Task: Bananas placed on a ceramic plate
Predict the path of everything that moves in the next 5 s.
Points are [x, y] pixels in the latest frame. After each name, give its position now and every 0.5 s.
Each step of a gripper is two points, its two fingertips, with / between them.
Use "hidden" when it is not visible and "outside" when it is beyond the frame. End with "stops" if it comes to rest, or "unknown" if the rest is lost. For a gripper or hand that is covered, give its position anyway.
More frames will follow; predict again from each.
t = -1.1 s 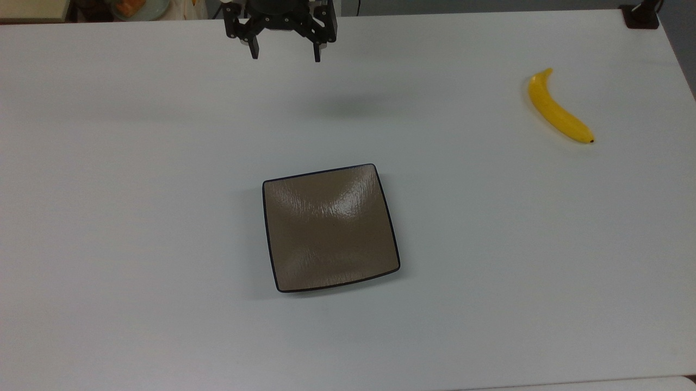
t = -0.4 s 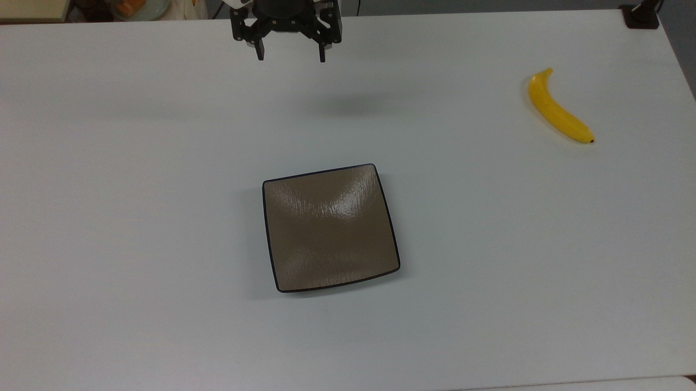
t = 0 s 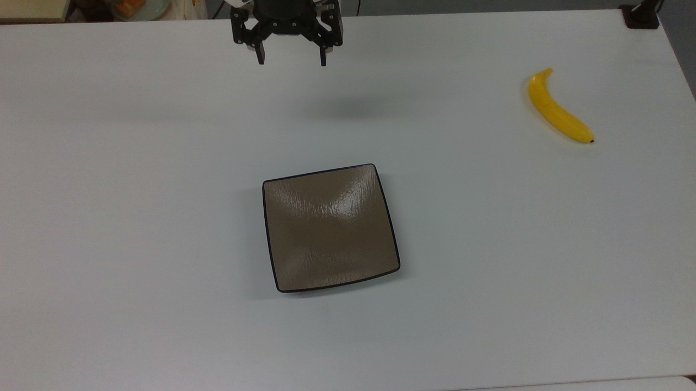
gripper: [265, 61]/[321, 62] [267, 65]/[323, 65] [274, 65]/[330, 65] [346, 64]/[400, 57] [436, 54]/[485, 39] [494, 72]/[538, 54] [519, 84]/[559, 66] [518, 102]/[556, 88] [528, 107]/[550, 99] [536, 107]/[549, 102] [539, 111]/[553, 106]

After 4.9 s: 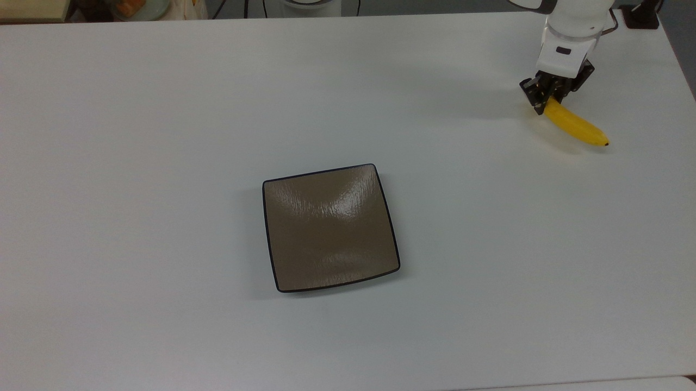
yellow banana: [565, 116] [541, 113] [503, 129] [445, 158] [398, 185] [361, 209] [325, 229] [337, 221] stops
gripper: [541, 111]/[555, 106] [515, 106]/[528, 101] [478, 120]/[492, 116] [425, 145]/[440, 141] [364, 171]/[381, 169] [338, 193]/[358, 191] [315, 193]/[364, 189] [318, 186]/[370, 182] [320, 134]/[373, 131] [287, 77]/[343, 77] [273, 55]/[329, 56]

